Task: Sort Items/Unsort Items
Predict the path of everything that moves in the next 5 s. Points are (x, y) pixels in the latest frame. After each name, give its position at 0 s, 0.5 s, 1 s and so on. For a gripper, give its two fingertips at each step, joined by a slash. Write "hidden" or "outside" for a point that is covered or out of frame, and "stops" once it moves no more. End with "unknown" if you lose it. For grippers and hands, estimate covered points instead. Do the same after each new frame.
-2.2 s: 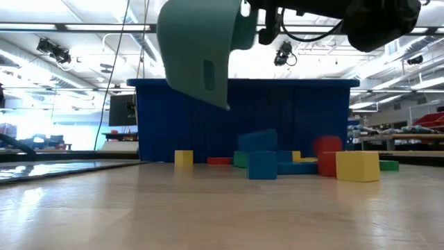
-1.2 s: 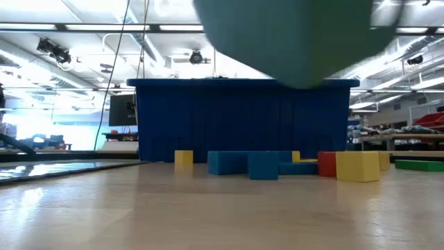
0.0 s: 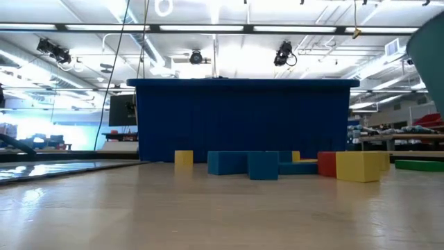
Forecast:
teal plastic container: (438, 69) (440, 98) (440, 113) (441, 115) (441, 115) hidden hidden hidden hidden hidden hidden
green cylinder block: hidden hidden hidden hidden hidden hidden (201, 158) (173, 158) (149, 158) (140, 158) (139, 158)
robot's right gripper: outside outside outside outside (420, 29)/(426, 31) (387, 77)/(387, 77) (425, 90)/(425, 90) (329, 38)/(329, 38) (271, 30)/(271, 30) (161, 27)/(162, 27) (149, 10)/(149, 10)

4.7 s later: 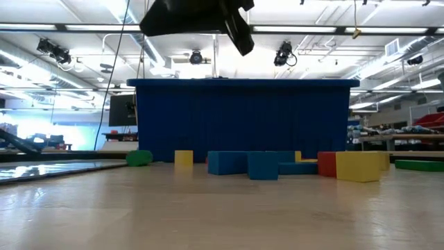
green cylinder block: (139, 158) (139, 158) (139, 158) (139, 158) (142, 158) (142, 158) (142, 158) (142, 158) (146, 158) (160, 158) (182, 159)
robot's right gripper: (150, 26)/(151, 26) (147, 3)/(148, 4) outside outside outside outside outside outside outside stops

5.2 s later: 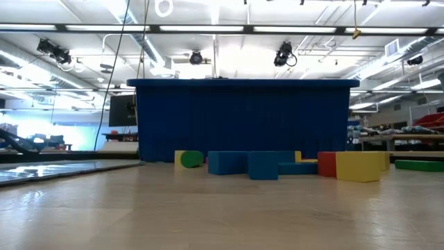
grey slotted divider: (50, 169) (50, 169) (50, 169) (50, 169) (48, 169) (45, 168) (34, 143) (34, 124) (39, 119) (42, 112) (53, 96)
green cylinder block: (192, 159) (214, 159) hidden hidden hidden (211, 159) (207, 160) (209, 160) (215, 160) hidden hidden

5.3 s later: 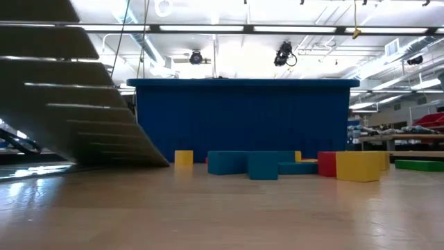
grey slotted divider: (59, 87) (79, 74) (100, 62) (135, 57) (166, 55) (163, 54) (164, 52) (174, 50) (181, 40) (194, 25) (206, 10)

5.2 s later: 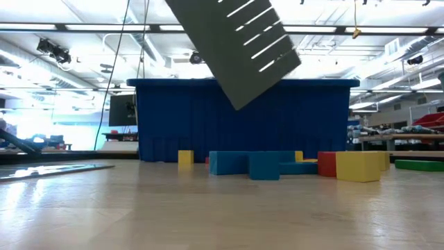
grey slotted divider: (212, 3) (232, 1) (236, 0) (233, 0) (242, 7) (245, 14) (244, 19) (243, 24) (244, 29) (253, 36) (250, 28)
robot's left gripper: outside outside outside outside outside outside outside outside outside outside (165, 2)/(166, 1)
robot's right gripper: outside outside outside outside outside outside outside (254, 17)/(254, 17) (260, 19)/(260, 19) (264, 23)/(264, 23) (262, 14)/(262, 14)

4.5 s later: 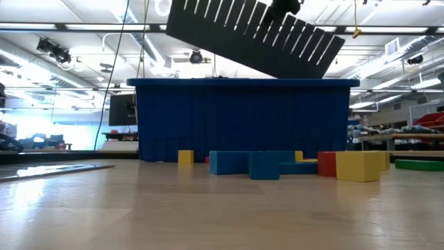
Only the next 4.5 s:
grey slotted divider: (253, 36) (250, 28) (255, 28) (255, 32) (248, 46) (244, 57) (242, 62) (241, 66) (240, 64) (245, 52)
robot's left gripper: outside (165, 2)/(166, 1) (161, 5)/(163, 4) (162, 4)/(163, 4) (161, 5)/(163, 4) (162, 5)/(163, 4) (162, 5)/(163, 4) (164, 3)/(165, 2) (162, 5)/(163, 4) (166, 13)/(167, 11)
robot's right gripper: (264, 23)/(264, 23) (262, 14)/(262, 14) (268, 12)/(268, 12) (267, 19)/(267, 19) (260, 37)/(260, 37) (254, 54)/(254, 54) (256, 57)/(256, 57) (257, 59)/(257, 59) (258, 65)/(258, 65) (263, 45)/(263, 45)

